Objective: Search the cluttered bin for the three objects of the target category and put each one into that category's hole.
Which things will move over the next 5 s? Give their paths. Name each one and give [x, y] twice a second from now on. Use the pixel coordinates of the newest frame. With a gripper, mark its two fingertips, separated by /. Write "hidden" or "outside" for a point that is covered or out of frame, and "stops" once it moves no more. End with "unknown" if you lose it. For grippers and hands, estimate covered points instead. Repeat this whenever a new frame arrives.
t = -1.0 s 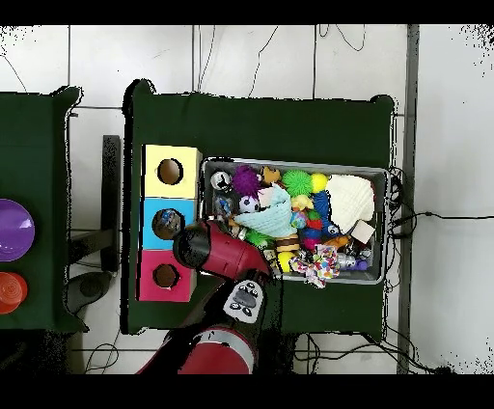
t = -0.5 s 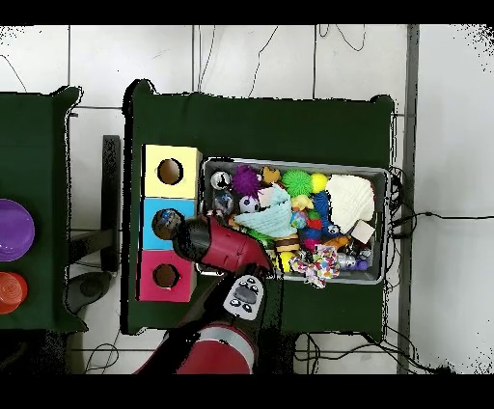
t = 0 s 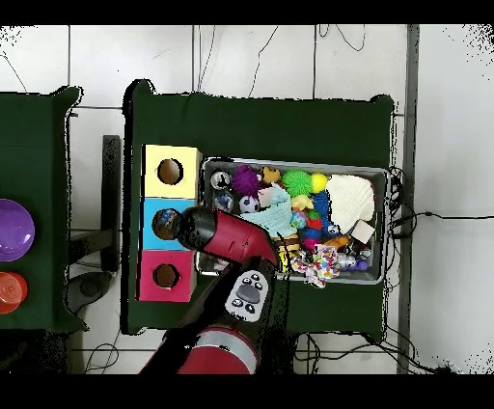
gripper: [223, 230]/[223, 230] [221, 221]/[221, 221] [228, 192]/[229, 197] [233, 176]/[235, 191] [237, 184]/[239, 199] [235, 203]/[236, 216] [234, 202]/[236, 215] [235, 199]/[236, 211] [230, 199]/[231, 211] stops

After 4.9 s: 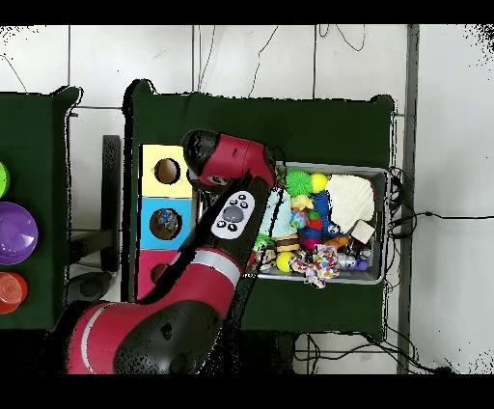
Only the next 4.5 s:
gripper: [228, 198]/[228, 210] [228, 196]/[228, 209] [218, 193]/[217, 206] [215, 190]/[213, 204] [223, 188]/[222, 201] [225, 191]/[226, 204] [234, 194]/[235, 208] [245, 187]/[244, 203] [261, 185]/[264, 201] [253, 196]/[261, 210]

